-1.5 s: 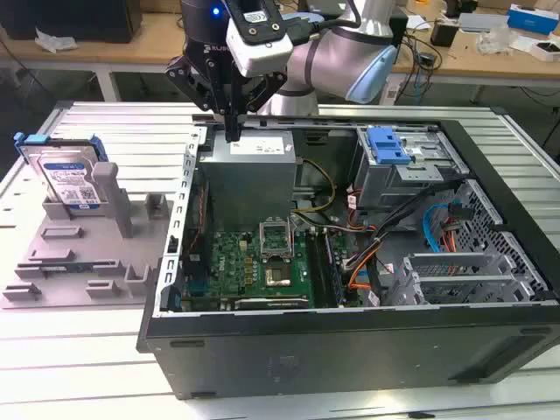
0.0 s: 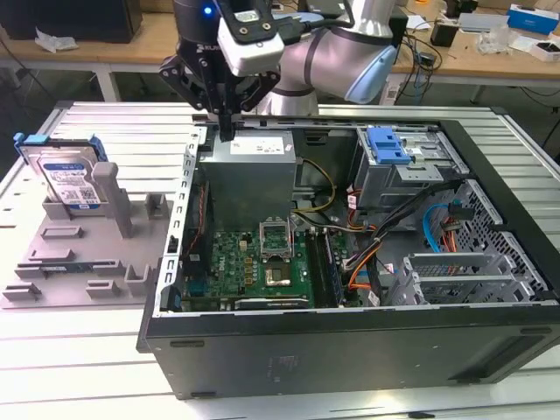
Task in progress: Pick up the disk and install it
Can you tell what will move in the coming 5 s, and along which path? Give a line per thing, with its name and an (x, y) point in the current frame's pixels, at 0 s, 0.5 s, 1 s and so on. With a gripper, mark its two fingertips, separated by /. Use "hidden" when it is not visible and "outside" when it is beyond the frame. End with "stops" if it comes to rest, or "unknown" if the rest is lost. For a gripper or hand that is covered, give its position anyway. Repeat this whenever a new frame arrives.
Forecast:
gripper: (227, 137)/(227, 137) (211, 135)/(210, 135) (187, 131)/(187, 131) (171, 129)/(170, 129) (155, 125)/(154, 125) (135, 121)/(135, 121) (120, 118)/(120, 117) (108, 115)/(107, 115) (96, 112)/(95, 112) (85, 110)/(84, 110) (77, 109)/(76, 109)

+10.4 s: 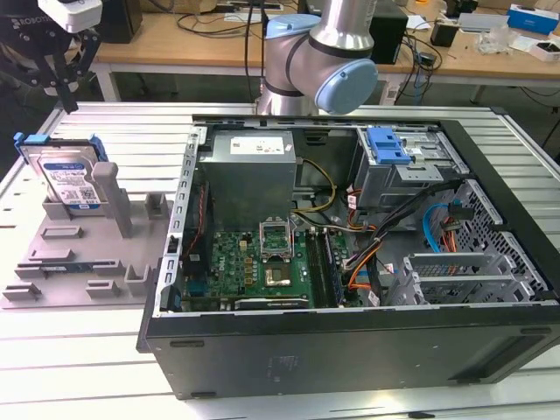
gripper: (69, 109)/(68, 109) (68, 109)/(68, 109) (68, 109)/(67, 109) (67, 109)/(66, 110) (66, 110)/(66, 110) (67, 110)/(64, 112) (72, 105)/(58, 117) (72, 104)/(56, 119) (71, 103)/(57, 121) stops

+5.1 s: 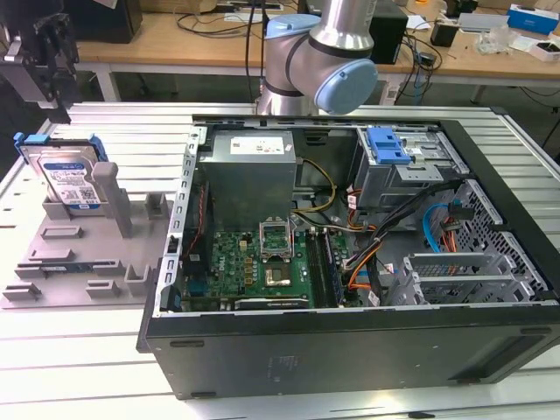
gripper: (72, 103)/(60, 122) (68, 103)/(57, 122) (66, 102)/(55, 120) (64, 102)/(53, 120) (55, 104)/(44, 123) (46, 107)/(35, 125) (43, 110)/(32, 129) (43, 114)/(32, 133) (43, 117)/(31, 136) (43, 120)/(32, 139) (43, 123)/(32, 142)

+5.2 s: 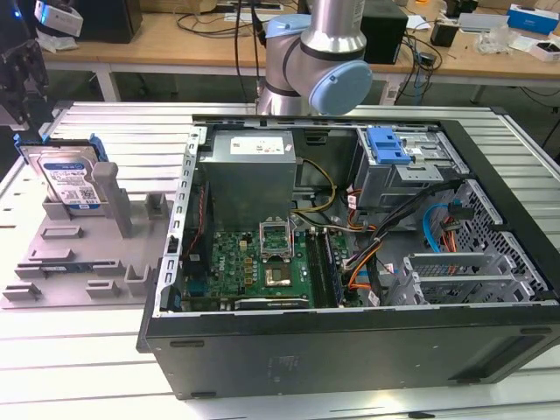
gripper: (44, 124)/(32, 143) (45, 127)/(34, 146) (46, 129)/(35, 149) (48, 133)/(37, 152) (48, 135)/(37, 154) (48, 137)/(37, 156) (49, 140)/(38, 159) (49, 143)/(39, 163) (50, 145)/(39, 164) stops

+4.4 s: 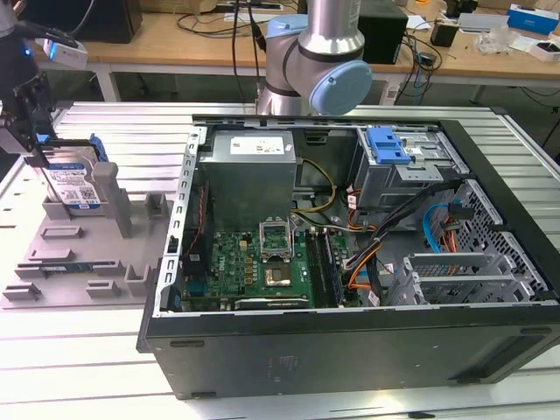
hard disk in blue caddy: (67, 173) (67, 173) (67, 173) (67, 173) (67, 173) (68, 173) (68, 172) (68, 172) (68, 172) (66, 167) (62, 160)

